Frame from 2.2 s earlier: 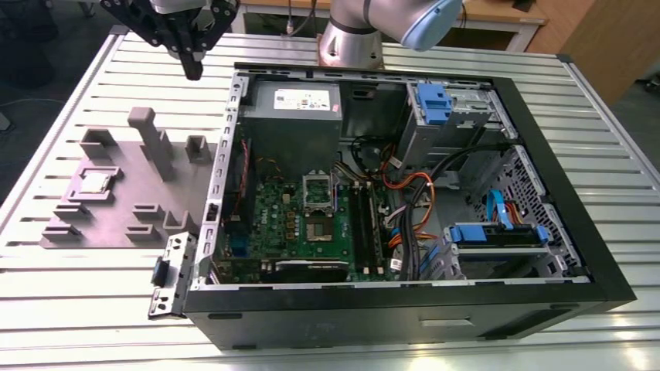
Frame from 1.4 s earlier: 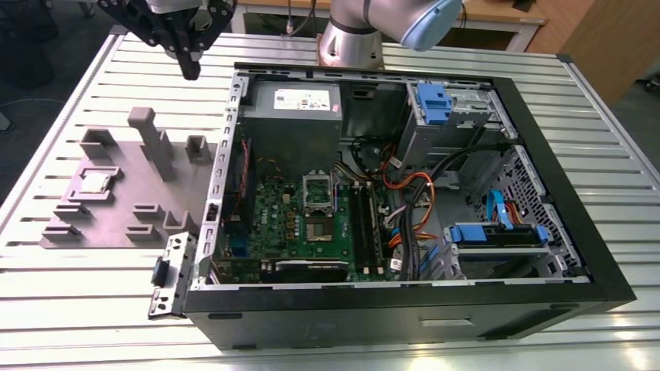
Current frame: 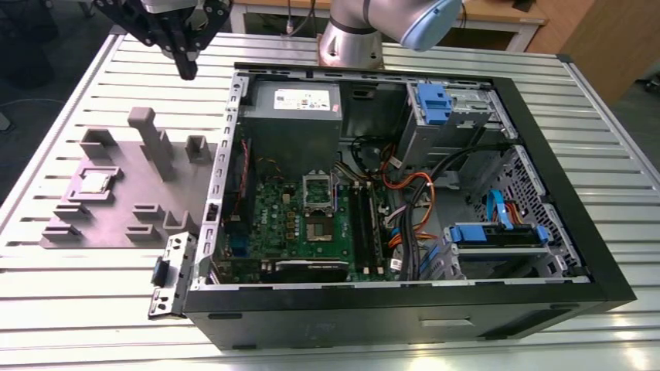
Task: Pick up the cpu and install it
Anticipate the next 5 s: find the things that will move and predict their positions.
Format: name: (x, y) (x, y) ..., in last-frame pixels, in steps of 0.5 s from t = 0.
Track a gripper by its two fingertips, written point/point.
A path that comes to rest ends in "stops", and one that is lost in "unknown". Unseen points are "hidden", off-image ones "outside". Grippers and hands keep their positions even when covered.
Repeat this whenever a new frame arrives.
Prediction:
gripper: (193, 81)/(192, 81) (192, 81)/(191, 81) (190, 81)/(190, 81) (189, 81)/(189, 81) (187, 81)/(187, 81) (186, 81)/(185, 81) (184, 81)/(184, 81) (182, 81)/(181, 81) stops

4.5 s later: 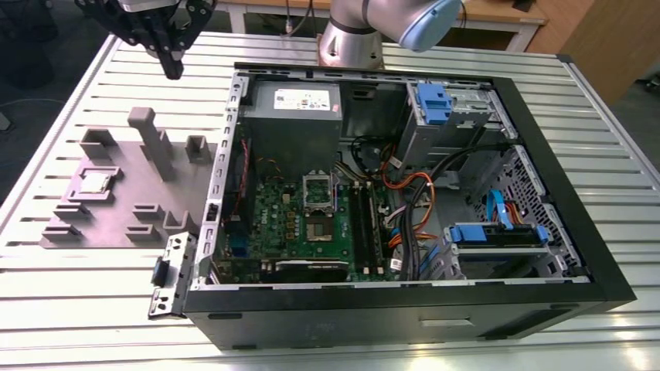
gripper: (179, 81)/(178, 81) (177, 81)/(177, 81) (175, 81)/(174, 81) (173, 81)/(172, 80) (172, 80)/(171, 80) (171, 80)/(170, 80) (170, 80)/(170, 80) (169, 80)/(169, 80) (161, 80)/(161, 80) stops

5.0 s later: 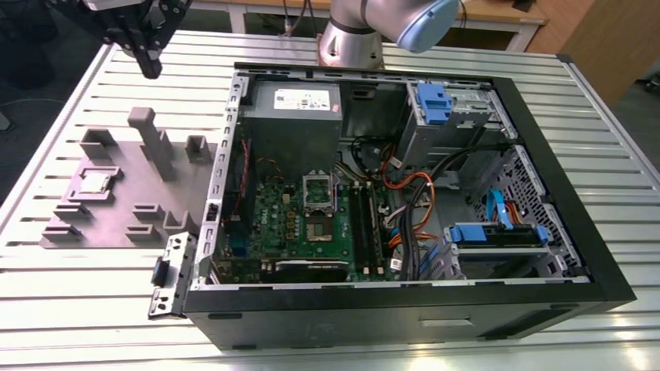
gripper: (157, 80)/(157, 80) (153, 80)/(152, 80) (149, 80)/(149, 80) (147, 80)/(147, 80) (146, 80)/(145, 80) (145, 81)/(144, 81) (144, 81)/(143, 81) (143, 81)/(142, 81) stops

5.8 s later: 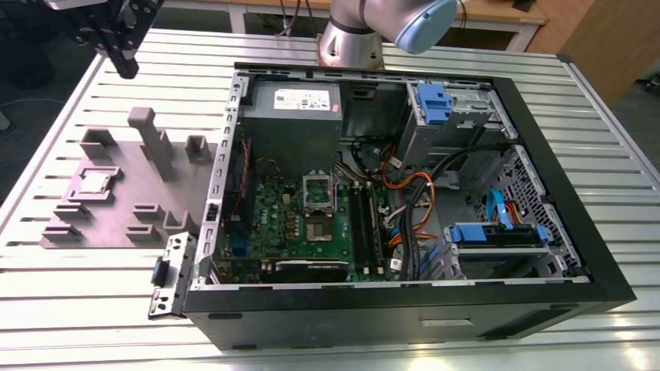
gripper: (134, 81)/(133, 81) (130, 81)/(130, 81) (128, 81)/(128, 81) (126, 81)/(126, 81) (114, 81)/(114, 81) (93, 83)/(92, 83) (74, 86)/(73, 86) (59, 92)/(59, 92) (43, 97)/(43, 97) (34, 102)/(33, 102) (33, 102)/(33, 102)

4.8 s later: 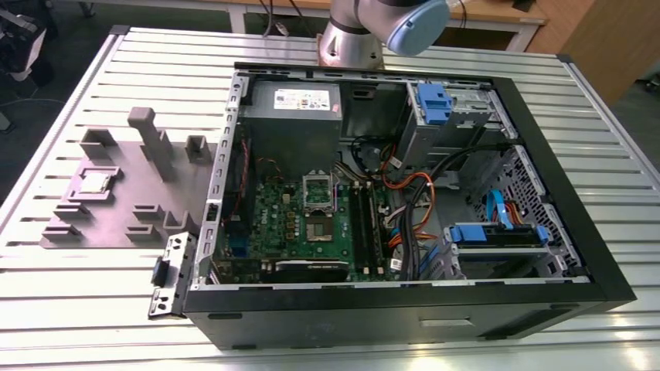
gripper: (33, 102)/(33, 102) (33, 102)/(33, 102) (33, 102)/(33, 102) (38, 103)/(29, 102) (45, 103)/(21, 101) (53, 102)/(11, 99) (54, 103)/(11, 100) (55, 106)/(13, 104) stops

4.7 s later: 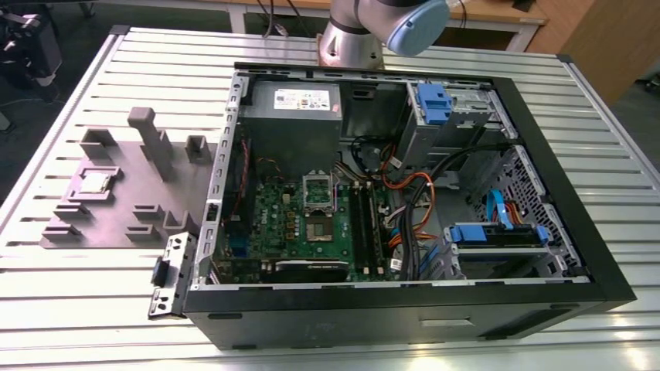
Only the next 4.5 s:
gripper: (56, 106)/(14, 105) (57, 109)/(14, 107) (56, 116)/(14, 115) (57, 117)/(14, 115) (57, 117)/(15, 115) (57, 117)/(14, 116) (58, 118)/(15, 118) (64, 123)/(21, 123) stops

